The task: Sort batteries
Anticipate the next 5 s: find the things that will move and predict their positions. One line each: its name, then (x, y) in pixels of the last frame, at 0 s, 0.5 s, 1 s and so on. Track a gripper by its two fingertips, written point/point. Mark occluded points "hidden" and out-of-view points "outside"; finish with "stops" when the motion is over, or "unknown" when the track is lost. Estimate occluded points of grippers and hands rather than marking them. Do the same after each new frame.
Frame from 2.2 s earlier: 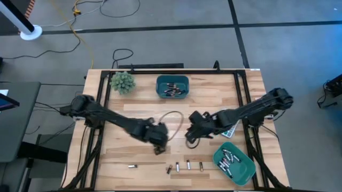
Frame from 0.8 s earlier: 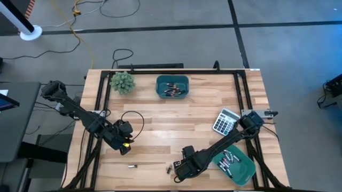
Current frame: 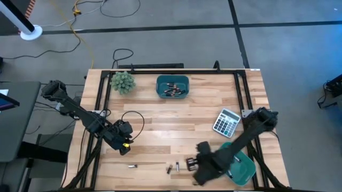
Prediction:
robot's right gripper: (198, 159)/(199, 159) (222, 161)/(223, 160) (220, 159)/(221, 159) (218, 157)/(221, 157) (218, 157)/(221, 157) (220, 158)/(223, 157) (222, 157)/(226, 157) (206, 164)/(210, 164) (199, 171)/(203, 170) stops

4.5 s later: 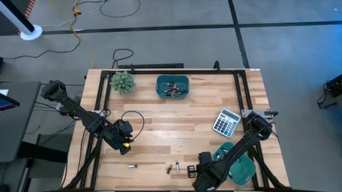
robot's left gripper: (133, 137)/(134, 141) (133, 137)/(134, 141) (133, 137)/(134, 141) (132, 137)/(134, 141) (132, 137)/(133, 141) (136, 131)/(137, 135) (138, 120)/(139, 123) (138, 111)/(139, 114) (137, 108)/(139, 111) (137, 108)/(139, 111) (136, 111)/(137, 115)
robot's right gripper: (200, 169)/(204, 169) (200, 169)/(205, 169) (197, 170)/(204, 169) (201, 171)/(202, 171) (207, 163)/(208, 163) (204, 131)/(204, 130) (181, 92)/(181, 92) (172, 88)/(172, 88) (172, 91)/(173, 90) (172, 90)/(174, 88) (172, 80)/(175, 77)

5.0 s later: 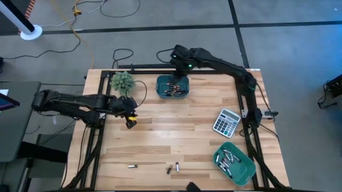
silver battery: (133, 166) (133, 166) (133, 166) (133, 166) hidden hidden hidden hidden (224, 160) stops
robot's left gripper: (136, 111)/(137, 115) (137, 126)/(137, 131) (132, 138)/(132, 142) (132, 153)/(132, 158) (136, 164)/(136, 169) (134, 165)/(134, 169) (142, 165)/(142, 166) (179, 158)/(179, 160) (216, 163)/(216, 164) (222, 163)/(222, 165) (221, 156)/(221, 160)
robot's right gripper: (172, 80)/(175, 77) (182, 102)/(185, 100) (194, 131)/(196, 129) (196, 145)/(199, 143) (200, 154)/(202, 151) (203, 158)/(205, 155) (205, 157)/(206, 154) (215, 144)/(217, 140) (217, 139)/(219, 136) stops

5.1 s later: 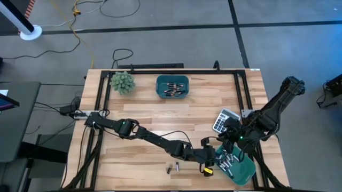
robot's left gripper: (221, 156)/(221, 160) (215, 159)/(215, 162) (180, 158)/(181, 162) (171, 168)/(173, 170) (170, 168)/(172, 170) (166, 166)/(168, 167) (166, 162)/(167, 163) (162, 132)/(162, 133) (157, 102)/(158, 103) (165, 90)/(165, 91) (166, 90)/(166, 91)
robot's right gripper: (217, 140)/(219, 137) (216, 141)/(218, 138) (215, 142)/(216, 139) (215, 142)/(216, 139) (215, 143)/(216, 139) (215, 143)/(216, 139) (215, 143)/(216, 139) (211, 144)/(213, 141) (198, 150)/(200, 147) (181, 145)/(183, 143) (179, 139)/(181, 138)

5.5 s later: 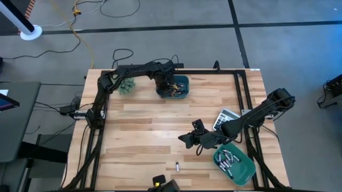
robot's left gripper: (166, 89)/(167, 91) (165, 86)/(166, 89) (159, 93)/(160, 95) (142, 120)/(143, 122) (134, 128)/(135, 130) (132, 133)/(132, 136) (131, 135)/(131, 137) (130, 136)/(130, 139) (130, 135)/(130, 138) (131, 133)/(131, 136) (131, 133)/(132, 135)
robot's right gripper: (178, 138)/(181, 137) (179, 138)/(181, 137) (179, 135)/(182, 134) (177, 136)/(180, 132) (175, 139)/(182, 136) (174, 167)/(182, 165) (173, 166)/(181, 165) (179, 166)/(180, 165) (186, 158)/(187, 158) (204, 158)/(204, 158) (219, 156)/(220, 156)

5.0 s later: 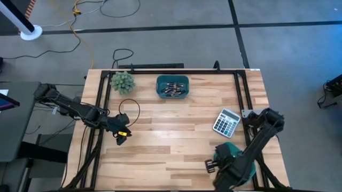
robot's left gripper: (131, 133)/(132, 135) (133, 132)/(133, 134) (133, 130)/(134, 132) (133, 130)/(134, 132) (133, 130)/(134, 132) (135, 123)/(136, 126) (140, 118)/(140, 122) (134, 113)/(134, 117) stops
robot's right gripper: (219, 156)/(220, 156) (226, 157)/(227, 157) (228, 160)/(228, 159) (230, 160)/(233, 158) (230, 161)/(233, 159) (242, 159)/(243, 154) (244, 147)/(245, 143) (232, 132)/(233, 128) (218, 118)/(219, 113) (196, 113)/(197, 109) (203, 107)/(203, 103)

